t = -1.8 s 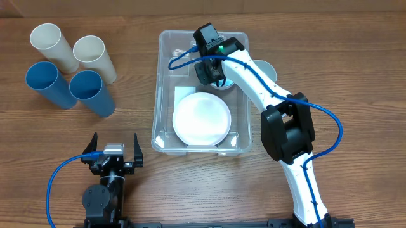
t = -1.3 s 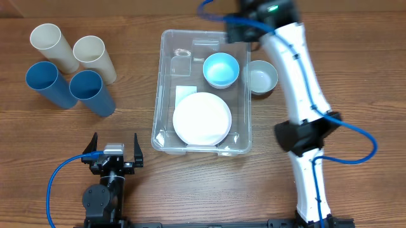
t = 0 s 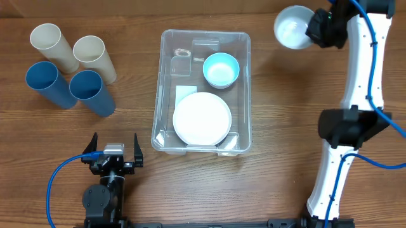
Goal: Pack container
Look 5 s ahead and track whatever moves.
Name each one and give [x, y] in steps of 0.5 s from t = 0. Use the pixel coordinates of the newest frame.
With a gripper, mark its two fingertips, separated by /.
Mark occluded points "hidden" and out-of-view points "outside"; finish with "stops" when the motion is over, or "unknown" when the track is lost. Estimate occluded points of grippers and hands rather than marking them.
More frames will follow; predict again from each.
pale grey bowl: [294, 27] [209, 58] [219, 63] [221, 67] [221, 68] [219, 69] stops
robot's left gripper: [98, 134]/[134, 134] [98, 134]/[134, 134] [98, 134]/[134, 134] [98, 134]/[134, 134] [98, 134]/[134, 134] [98, 134]/[134, 134] [98, 134]/[134, 134] [98, 134]/[134, 134] [84, 94]/[130, 105] [100, 74]/[136, 72] [95, 89]/[124, 85]
robot's right gripper: [307, 38]/[307, 39] [228, 59]/[228, 59] [237, 57]/[241, 57] [234, 50]/[238, 49] [230, 52]/[234, 52] [230, 61]/[234, 60] [235, 35]/[258, 34] [341, 25]/[366, 48] stops

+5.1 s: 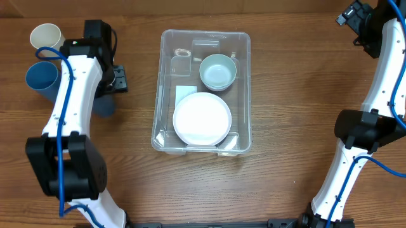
blue cup: [92, 93] hidden hidden hidden [180, 52] [179, 49] stops
robot's left gripper: [103, 92]/[120, 89] [133, 65]/[133, 65] [186, 27]/[186, 27] [193, 60]/[193, 60] [196, 58]/[196, 58] [184, 55]/[194, 57] [182, 45]/[198, 48] [167, 19]/[190, 24] [83, 44]/[120, 37] [4, 83]/[48, 71] [37, 80]/[72, 74]

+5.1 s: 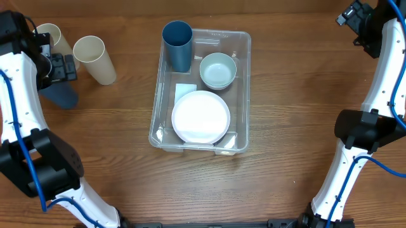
blue cup: [51, 84] [52, 89] [64, 90] [99, 67] [140, 33] [162, 29] [180, 36] [182, 39] stops
cream cup: [95, 60] [95, 60] [95, 60] [95, 60] [95, 60] [95, 60] [95, 60] [95, 60] [95, 60] [124, 55] [160, 50]
robot's left gripper: [40, 80]/[75, 74] [65, 83]/[65, 83] [79, 98]/[79, 98] [102, 87]/[102, 87] [151, 16]/[151, 16] [174, 24]/[174, 24] [169, 25]/[171, 26] [165, 21]/[177, 26] [88, 46]/[120, 44] [115, 61]/[117, 61] [136, 35]/[137, 35]

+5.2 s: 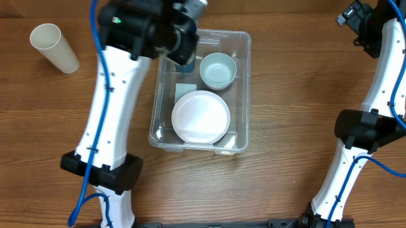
cream cup: [173, 48] [182, 64] [184, 68] stops
cream cup: [54, 48] [54, 48] [54, 48] [54, 48] [54, 48] [54, 49] [54, 49] [122, 4] hidden hidden [182, 61]
robot's left gripper: [184, 45]/[184, 45] [194, 68]/[194, 69] [189, 68]/[191, 69] [181, 48]/[199, 59] [60, 10]/[101, 9] [53, 42]/[85, 35] [75, 55]/[76, 55] outside [191, 49]/[191, 49] [194, 61]/[194, 61] [175, 47]/[198, 62]

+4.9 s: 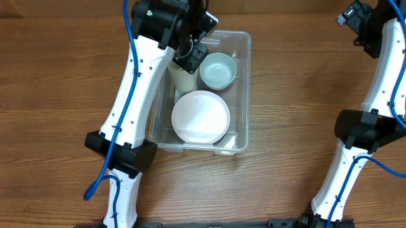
robot's left gripper: [181, 52]/[198, 64] [144, 10]/[183, 20] [86, 15]/[142, 28] [80, 68]/[127, 74] [105, 122]/[144, 128] [110, 132]/[145, 136] stops
robot's right gripper: [341, 25]/[366, 48] [341, 25]/[366, 48] [341, 25]/[366, 48] [341, 25]/[366, 48] [341, 25]/[365, 48] [341, 25]/[365, 48] [339, 25]/[364, 48] outside [308, 52]/[348, 55] [287, 123]/[320, 120] [287, 129]/[318, 128]

